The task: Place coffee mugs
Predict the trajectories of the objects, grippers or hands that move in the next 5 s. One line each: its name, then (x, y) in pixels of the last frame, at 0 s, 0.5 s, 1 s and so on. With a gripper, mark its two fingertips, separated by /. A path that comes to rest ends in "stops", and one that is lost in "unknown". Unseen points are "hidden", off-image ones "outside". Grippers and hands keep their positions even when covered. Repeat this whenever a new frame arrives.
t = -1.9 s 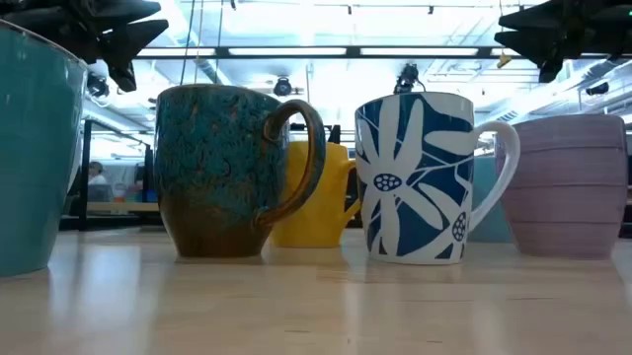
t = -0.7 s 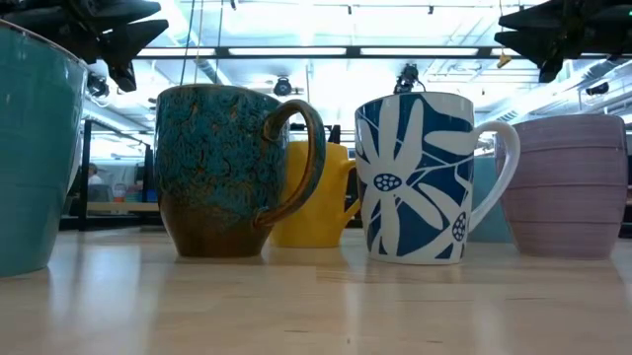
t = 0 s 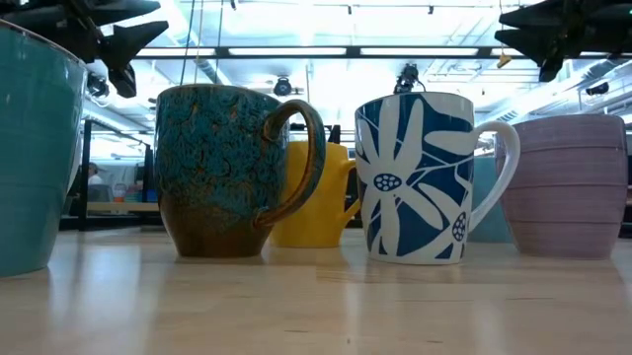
plain teal mug: (35, 148) (35, 148) (35, 148) (35, 148) (35, 148) (35, 148) (35, 148) (35, 148) (35, 148) (29, 146) (18, 127)
robot's left gripper: (168, 21)/(160, 2) outside (184, 21)/(181, 2) (164, 32)/(159, 8) outside outside outside outside outside outside outside
robot's right gripper: (500, 19)/(495, 35) (501, 9)/(495, 31) (482, 9)/(476, 30) (454, 10)/(449, 28) (439, 12)/(433, 28) (431, 4)/(426, 15) (428, 7)/(424, 17) (422, 13)/(418, 23) stops

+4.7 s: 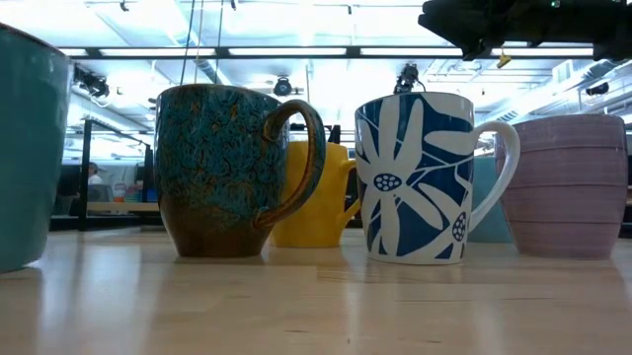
plain teal mug: (26, 145) (13, 115) (27, 84) (116, 76) (215, 104) (252, 131) (272, 155) hidden hidden hidden hidden
robot's left gripper: outside outside outside (131, 28)/(128, 25) (226, 90)/(224, 89) (252, 126)/(250, 126) (275, 152)/(274, 153) (285, 141)/(284, 141) (250, 145)/(250, 144) (264, 135)/(263, 134) (285, 151)/(284, 151)
robot's right gripper: (422, 9)/(418, 21) (422, 10)/(418, 21) (422, 11)/(418, 23) (423, 21)/(418, 34) (424, 22)/(418, 38) (424, 19)/(418, 36) (421, 24)/(418, 38) stops

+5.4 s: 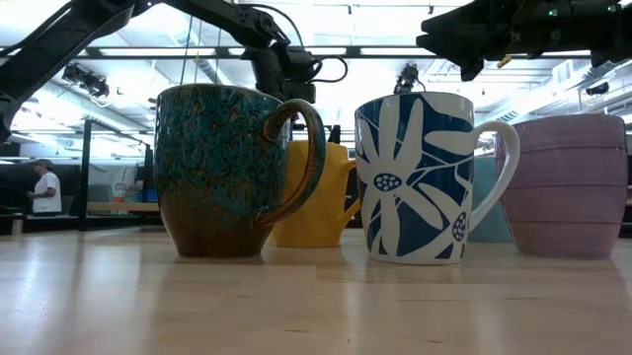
robot's left gripper: (292, 151)/(292, 151) (292, 159)/(291, 159) (292, 160)/(290, 160) (292, 161)/(289, 161) (301, 139)/(297, 138) (275, 131)/(273, 131) (272, 157)/(270, 159) (280, 161)/(278, 164) (283, 160)/(282, 163) (287, 121)/(286, 122) (289, 82)/(284, 73)
robot's right gripper: (421, 28)/(416, 41) (421, 27)/(416, 41) (421, 27)/(416, 40) (421, 27)/(416, 40) (421, 27)/(416, 40) (421, 28)/(416, 41) (421, 27)/(416, 40) (421, 27)/(416, 40) (421, 27)/(416, 40) (425, 37)/(422, 48) (438, 34)/(431, 46)

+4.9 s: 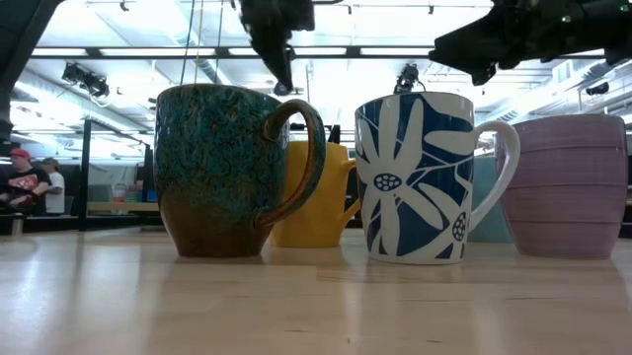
yellow mug: (310, 194) (310, 194) (310, 194) (310, 194) (310, 194) (310, 194) (312, 194) (296, 190) (275, 180) (258, 176) hidden
robot's left gripper: (290, 88)/(286, 82) (294, 61)/(284, 53) (290, 116)/(262, 118) (284, 146)/(252, 151) (279, 145)/(253, 149) (282, 163)/(259, 166) (272, 165)/(268, 165) (254, 163)/(250, 164) (237, 140)/(234, 140) (237, 142)/(234, 142) (231, 143)/(230, 143)
robot's right gripper: (435, 43)/(429, 55) (451, 20)/(441, 34) (452, 19)/(442, 32) (451, 34)/(442, 45) stops

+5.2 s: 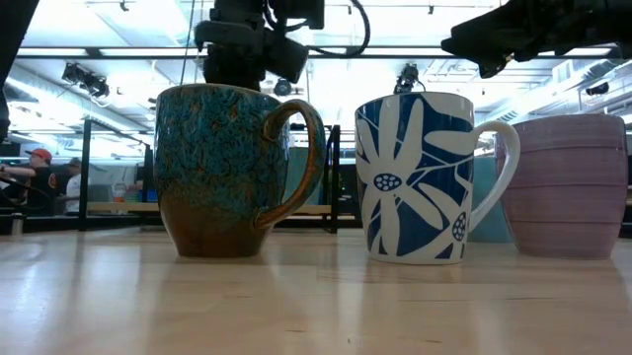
robot's left gripper: (230, 144)/(229, 143) (221, 141)/(222, 141) (238, 119)/(239, 119) (237, 137)/(238, 137) (241, 151)/(241, 151) (252, 154)/(253, 154) (255, 157)/(256, 157) (249, 157)/(250, 157) (249, 164)/(249, 164) (255, 164)/(255, 164) (264, 163)/(266, 163)

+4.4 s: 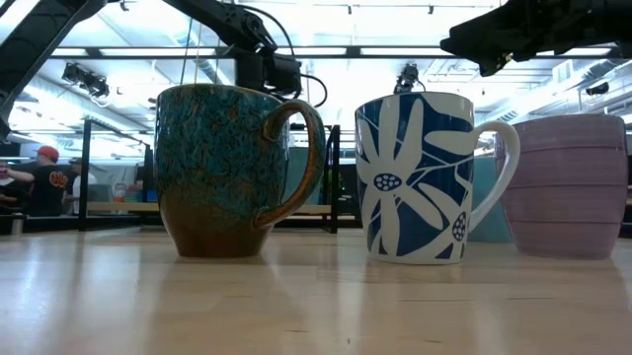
robot's left gripper: (253, 164)/(254, 164) (263, 163)/(265, 163) (264, 159)/(266, 159) (258, 142)/(260, 142) (241, 142)/(243, 141) (266, 92)/(266, 89) (262, 52)/(258, 42) (247, 45)/(240, 32) (218, 56)/(191, 52) (192, 86)/(163, 85) (184, 91)/(154, 89)
robot's right gripper: (449, 35)/(441, 46) (449, 36)/(441, 47) (450, 37)/(441, 48) (450, 37)/(441, 48) (452, 42)/(442, 52) (452, 41)/(442, 51) (449, 28)/(440, 37) (447, 18)/(438, 25) (440, 23)/(433, 30) (436, 23)/(429, 31) (433, 24)/(426, 32)

